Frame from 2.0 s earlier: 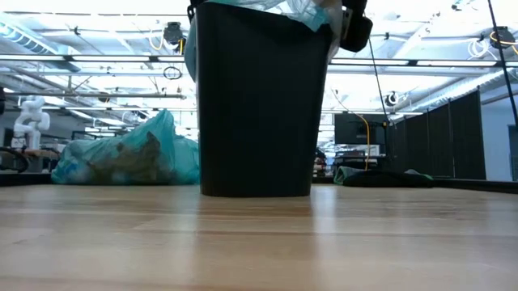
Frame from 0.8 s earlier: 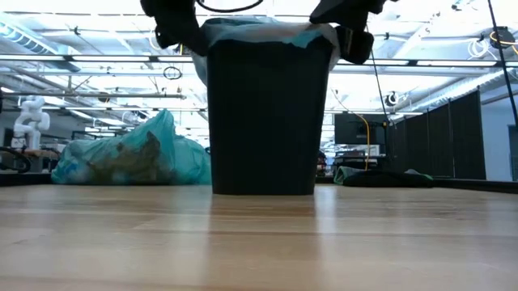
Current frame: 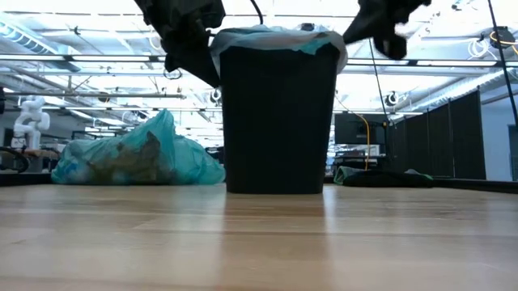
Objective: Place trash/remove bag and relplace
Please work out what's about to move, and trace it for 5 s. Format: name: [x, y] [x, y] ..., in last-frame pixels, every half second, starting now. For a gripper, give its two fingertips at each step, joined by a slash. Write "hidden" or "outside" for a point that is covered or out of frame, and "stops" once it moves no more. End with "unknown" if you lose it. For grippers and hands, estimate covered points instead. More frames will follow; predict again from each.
black trash bin: [277, 112] [276, 111] [274, 111] [274, 111] [276, 110] [275, 108] [274, 107] [274, 107] [280, 108] [274, 108] [252, 102]
empty translucent teal bin liner: [279, 45] [279, 42] [275, 41] [275, 41] [275, 44] [273, 43] [270, 46] [273, 47] [278, 51] [277, 55] [254, 23]
robot's left gripper: [218, 85]/[218, 85] [224, 96]/[224, 96] [200, 46]/[200, 46] [210, 37]/[210, 37] [223, 78]/[223, 78] [221, 84]/[221, 84] [204, 71]/[204, 71] [209, 79]/[209, 79] [222, 84]/[222, 84] [227, 92]/[227, 92] [222, 25]/[222, 25]
robot's right gripper: [342, 40]/[342, 40] [332, 67]/[332, 67] [332, 68]/[332, 68] [332, 67]/[332, 67] [329, 80]/[329, 80] [331, 89]/[331, 89] [347, 54]/[347, 54] [324, 26]/[324, 26] [307, 36]/[307, 36] [297, 71]/[297, 71] [289, 35]/[289, 35]

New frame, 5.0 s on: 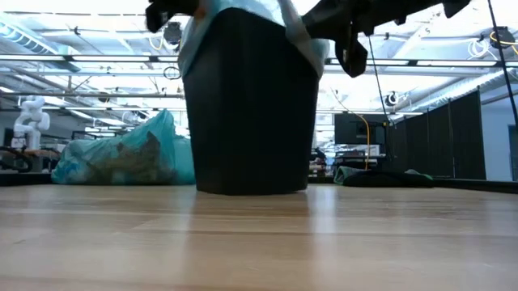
black trash bin: [252, 102] [284, 137] [291, 139] [291, 138] [285, 133] [271, 124] [258, 115] [256, 113] stops
empty translucent teal bin liner: [254, 23] [250, 124] [256, 132] [254, 131] [253, 117] [256, 86] [258, 55] [258, 48] [257, 48] [255, 47] [256, 52]
robot's left gripper: [222, 25]/[222, 25] [207, 99]/[207, 99] [221, 85]/[221, 85] [249, 108]/[249, 108] [283, 93]/[283, 93] [292, 76]/[292, 76] [302, 58]/[302, 58] [274, 26]/[274, 26] [228, 22]/[228, 22] [196, 50]/[196, 50] [203, 60]/[203, 60]
robot's right gripper: [289, 35]/[289, 35] [302, 49]/[302, 49] [317, 36]/[317, 36] [339, 95]/[339, 95] [323, 123]/[323, 123] [318, 120]/[318, 120] [314, 112]/[314, 112] [350, 84]/[350, 84] [318, 60]/[318, 60] [309, 64]/[309, 64] [306, 70]/[306, 70]

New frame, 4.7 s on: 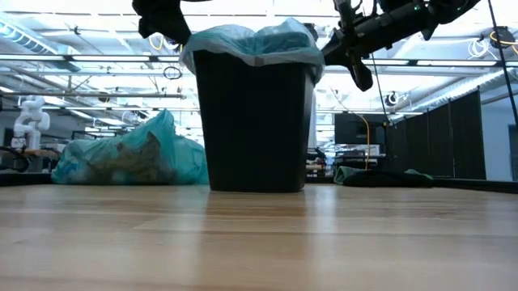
black trash bin: [255, 114] [254, 115] [257, 115] [261, 115] [263, 115] [267, 115] [268, 115] [268, 115] [271, 115] [284, 114] [294, 113]
empty translucent teal bin liner: [254, 47] [258, 56] [264, 60] [270, 60] [274, 61] [277, 57] [278, 60] [278, 63] [281, 60] [290, 60] [299, 59]
robot's left gripper: [195, 55]/[195, 55] [198, 69]/[198, 69] [209, 86]/[209, 86] [209, 84]/[209, 84] [230, 72]/[230, 72] [248, 57]/[248, 57] [224, 62]/[224, 62] [234, 63]/[234, 63] [255, 35]/[255, 35] [257, 2]/[257, 2] [215, 51]/[215, 51]
robot's right gripper: [309, 64]/[309, 64] [306, 71]/[306, 71] [308, 75]/[308, 75] [331, 58]/[331, 58] [318, 82]/[318, 82] [327, 82]/[327, 82] [333, 40]/[333, 40] [282, 41]/[282, 41] [257, 81]/[257, 81] [270, 115]/[270, 115] [282, 122]/[282, 122]

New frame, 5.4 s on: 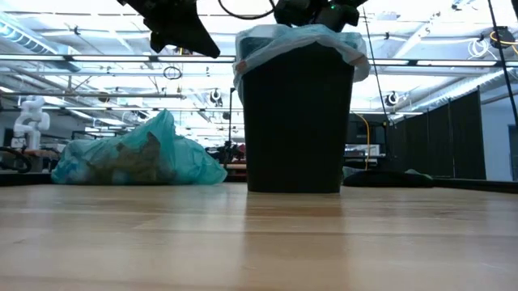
empty translucent teal bin liner: [301, 55] [302, 53] [301, 55] [302, 56] [309, 64] stops
robot's left gripper: [219, 54]/[219, 54] [220, 55]/[220, 55] [225, 65]/[225, 65] [227, 72]/[227, 72] [249, 81]/[249, 81] [242, 74]/[242, 74] [230, 76]/[230, 75] [230, 76]/[230, 76] [224, 76]/[224, 76] [212, 21]/[212, 21] [207, 2]/[207, 2]
robot's right gripper: [281, 105]/[281, 105] [289, 54]/[289, 54] [332, 48]/[332, 48] [358, 65]/[358, 65] [355, 94]/[355, 94] [361, 84]/[361, 84] [352, 71]/[352, 71] [334, 96]/[334, 96] [347, 92]/[347, 92] [375, 11]/[375, 11] outside

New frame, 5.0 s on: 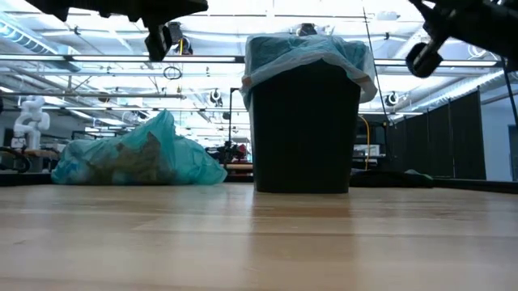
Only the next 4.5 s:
robot's left gripper: [207, 2]/[207, 2] [178, 43]/[178, 43] [147, 117]/[147, 117] [138, 78]/[138, 78] [137, 73]/[137, 73] stops
robot's right gripper: outside [397, 59]/[397, 59] [395, 80]/[395, 80] [402, 67]/[402, 67] [395, 70]/[395, 70] stops

